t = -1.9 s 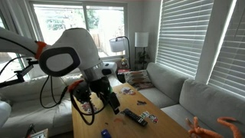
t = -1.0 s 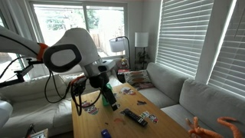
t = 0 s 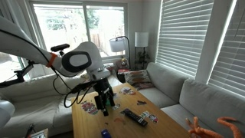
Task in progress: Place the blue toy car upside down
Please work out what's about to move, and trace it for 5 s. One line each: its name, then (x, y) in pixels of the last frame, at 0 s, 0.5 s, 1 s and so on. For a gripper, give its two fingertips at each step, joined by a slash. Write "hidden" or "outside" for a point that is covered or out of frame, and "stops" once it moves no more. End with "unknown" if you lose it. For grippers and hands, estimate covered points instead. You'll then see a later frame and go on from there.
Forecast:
gripper: (107, 115)/(113, 106) (107, 115)/(113, 106) (102, 121)/(112, 110) (96, 129)/(108, 119) (93, 133)/(107, 123) (92, 136)/(107, 127) (95, 136)/(110, 128) (97, 136)/(110, 129) (98, 136)/(111, 127) (102, 134)/(110, 129) (104, 133)/(109, 129)

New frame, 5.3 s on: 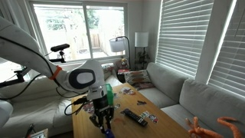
blue toy car: (109, 135) (109, 128) (109, 118) (108, 114) (108, 112) (100, 112) hidden hidden hidden hidden hidden
gripper: (104, 133)/(109, 129) (105, 125)/(110, 122) (105, 114)/(110, 110) (104, 112)/(109, 108) (104, 110)/(109, 106) (97, 109)/(102, 106) (89, 111)/(95, 109) (87, 116)/(93, 114) (85, 118)/(91, 116) (82, 124)/(89, 122) (82, 133)/(90, 131)

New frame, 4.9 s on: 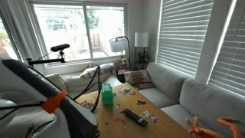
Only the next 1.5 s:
gripper: (81, 131)/(88, 129) (83, 136)/(97, 130) (78, 128)/(98, 119) (78, 120)/(97, 109)

